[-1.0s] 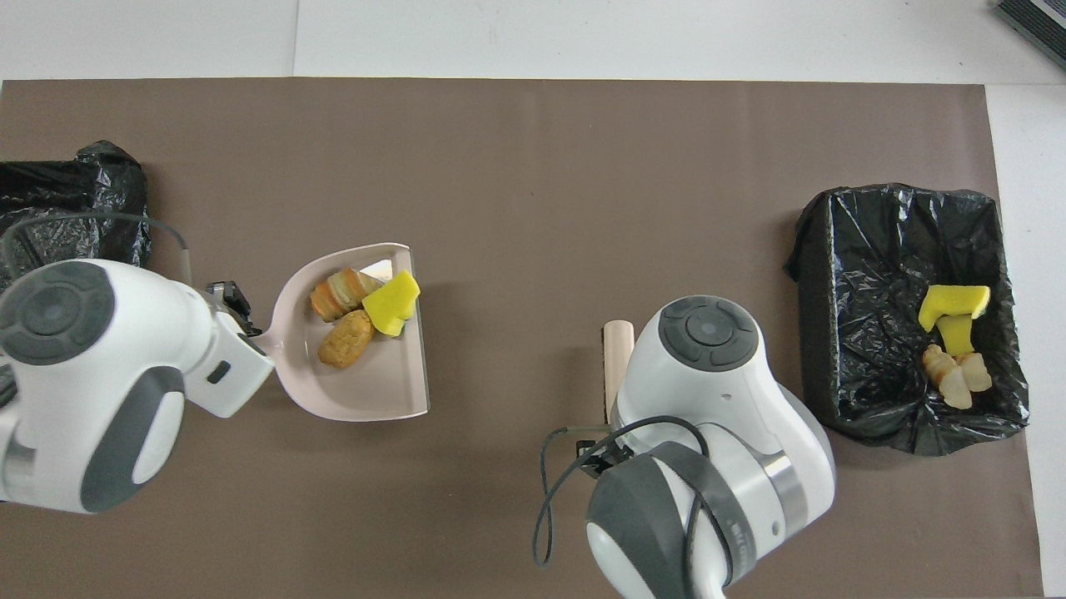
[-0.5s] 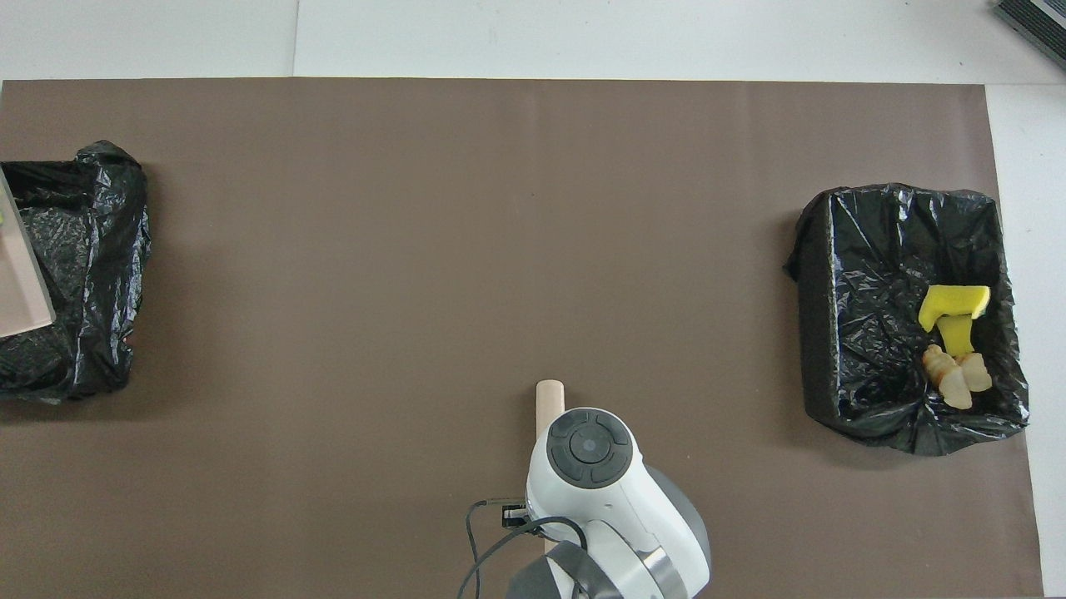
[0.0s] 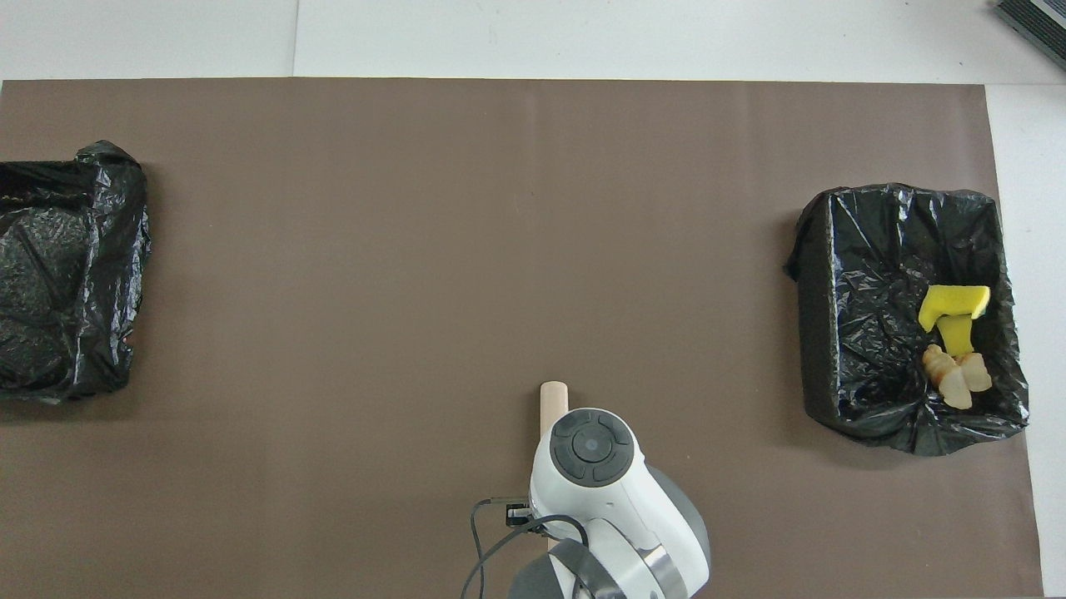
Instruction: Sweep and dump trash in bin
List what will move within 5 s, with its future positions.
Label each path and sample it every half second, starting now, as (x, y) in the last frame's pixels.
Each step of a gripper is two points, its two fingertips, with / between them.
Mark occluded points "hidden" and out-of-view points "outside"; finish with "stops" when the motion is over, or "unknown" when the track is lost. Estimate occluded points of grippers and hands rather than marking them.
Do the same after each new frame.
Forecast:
pale pink dustpan: hidden hidden hidden hidden (89, 191) (304, 186) (447, 202) (486, 199) (518, 204) (530, 206) (530, 206)
robot's left gripper: outside outside outside outside outside (240, 240)/(224, 219) (435, 276)/(415, 268) (527, 264)/(506, 263) (540, 259)/(503, 258) (505, 230)/(437, 229) (311, 230)/(226, 224)
robot's right gripper: (560, 522)/(542, 522) (560, 524)/(534, 524) (576, 495)/(513, 496) (632, 452)/(562, 452) (831, 351)/(749, 355) (1008, 301)/(919, 297) stops

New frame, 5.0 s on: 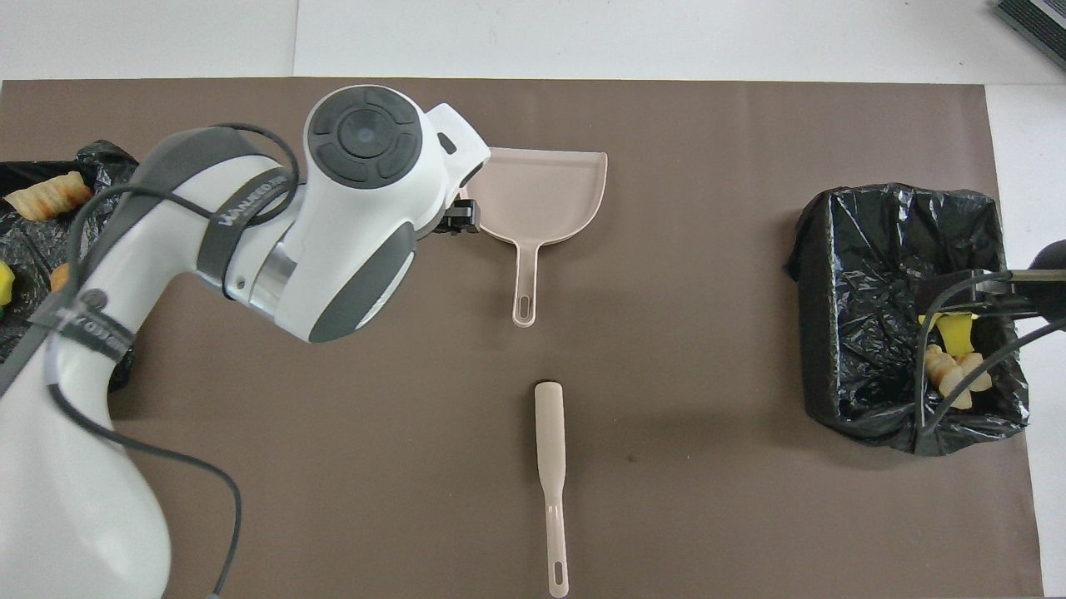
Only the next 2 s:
robot's left gripper: (321, 229)/(237, 224) (119, 300)/(15, 291) (84, 308)/outside (92, 305)/outside (92, 302)/outside

